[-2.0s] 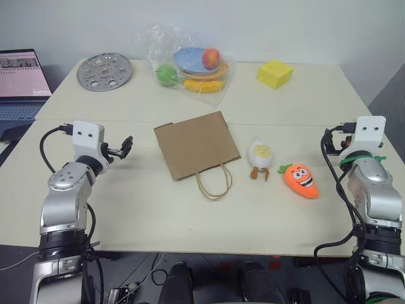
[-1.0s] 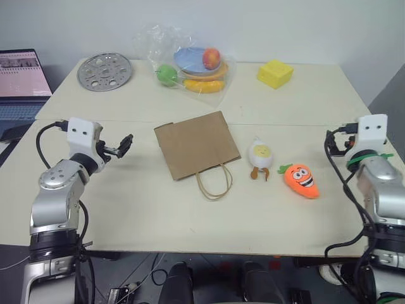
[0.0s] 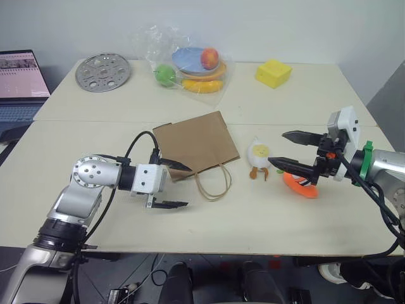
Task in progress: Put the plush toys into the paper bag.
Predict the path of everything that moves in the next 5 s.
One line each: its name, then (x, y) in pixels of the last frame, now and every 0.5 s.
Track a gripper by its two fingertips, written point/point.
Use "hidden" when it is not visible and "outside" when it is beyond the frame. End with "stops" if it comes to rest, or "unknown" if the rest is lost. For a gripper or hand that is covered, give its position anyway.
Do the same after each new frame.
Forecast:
brown paper bag: (198, 147) (198, 147) (199, 144) (201, 139) (202, 136) (199, 137) (196, 137) (178, 122) stops
left gripper: (192, 170)/(189, 204) (215, 167)/(216, 198) (213, 152)/(214, 174) (210, 137)/(212, 149) (208, 126)/(211, 129) (202, 111)/(205, 115) (197, 97)/(199, 100) (163, 42)/(166, 46) (165, 42)/(168, 46) (165, 45)/(168, 48) (176, 71)/(178, 75)
right gripper: (268, 159)/(282, 135) (270, 158)/(287, 136) (258, 157)/(275, 136) (244, 156)/(261, 136) (232, 151)/(244, 138) (213, 149)/(223, 138) (194, 147)/(202, 139) (194, 153)/(199, 149) (195, 153)/(199, 150) (195, 154)/(199, 151) (198, 146)/(200, 144)

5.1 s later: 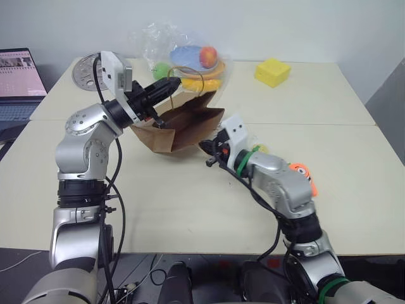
brown paper bag: (178, 122) (182, 126) (182, 129) (182, 130) (180, 130) (177, 129) (177, 127) (179, 129) (182, 132) stops
white egg plush toy: (260, 158) (260, 158) (260, 158) (247, 150) (217, 135) (193, 136) hidden hidden (185, 142) stops
left gripper: (178, 78)/(181, 81) (179, 85)/(181, 88) (176, 90)/(179, 93) (175, 91)/(177, 94) (175, 87)/(178, 91) (184, 86)/(186, 89) (189, 89)/(192, 92) (188, 90)/(191, 93) (185, 91)/(188, 94) (182, 92)/(185, 96) (183, 96)/(185, 99)
right gripper: (198, 144)/(201, 142) (224, 145)/(232, 140) (243, 158)/(258, 151) (241, 155)/(255, 147) (212, 142)/(223, 132) (190, 143)/(200, 132) (166, 132)/(179, 122) (196, 137)/(214, 124) (256, 148)/(277, 132) (282, 180)/(302, 165) (295, 184)/(310, 172)

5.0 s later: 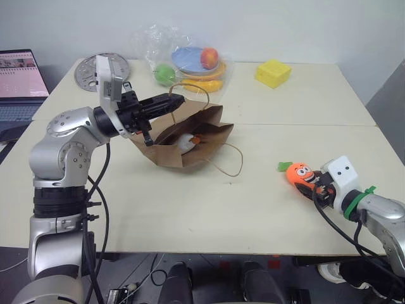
brown paper bag: (182, 134) (180, 135) (181, 136) (173, 137) (170, 144) (169, 147) stops
white egg plush toy: (185, 144) (183, 144) (184, 142) (178, 139) hidden hidden hidden hidden hidden hidden hidden
orange carrot plush toy: (302, 179) (277, 162) (213, 134) (187, 129) (192, 134) (195, 139) (194, 139) stops
left gripper: (183, 96)/(185, 99) (184, 94)/(186, 98) (192, 93)/(194, 97) (194, 96)/(196, 100) (196, 96)/(197, 100) (194, 95)/(196, 98) (190, 88)/(192, 91) (190, 87)/(192, 91) (188, 90)/(189, 93) stops
right gripper: (295, 184)/(310, 172) (277, 165)/(287, 158) (213, 136)/(222, 129) (183, 128)/(192, 120) (182, 130)/(187, 120) (198, 138)/(209, 127) (245, 157)/(257, 148) (235, 156)/(225, 143) (228, 158)/(219, 140) (218, 161)/(209, 144) (219, 150)/(213, 137)

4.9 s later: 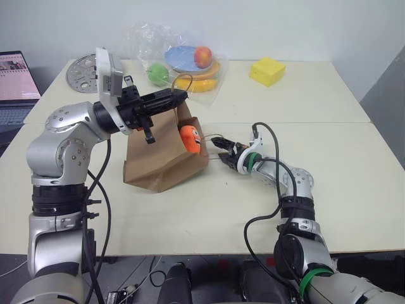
brown paper bag: (165, 148) (173, 144) (182, 143) (191, 141) (193, 139) (193, 137) (194, 136) (196, 136) (197, 136) (200, 134) (223, 176)
left gripper: (186, 91)/(188, 95) (187, 91)/(189, 95) (184, 88)/(187, 92) (182, 85)/(185, 88) (169, 99)/(175, 107) (151, 113)/(165, 129) (135, 123)/(156, 146) (148, 122)/(168, 144) (162, 127)/(178, 144) (168, 132)/(171, 134) (188, 148)/(189, 151)
right gripper: (218, 155)/(211, 139) (224, 134)/(222, 130) (204, 125)/(204, 121) (184, 116)/(186, 113) (188, 121)/(193, 113) (197, 136)/(208, 120) (209, 152)/(224, 128) (221, 148)/(229, 113) (218, 127)/(227, 86) (220, 120)/(229, 80) (271, 92)/(278, 56)

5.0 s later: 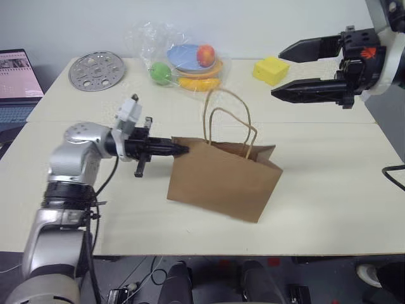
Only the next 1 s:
brown paper bag: (223, 176) (223, 161) (218, 163)
left gripper: (188, 148)/(189, 151) (188, 144)/(189, 146) (180, 143)/(185, 159)
right gripper: (271, 92)/(278, 56) (268, 111)/(273, 74) (263, 111)/(267, 73)

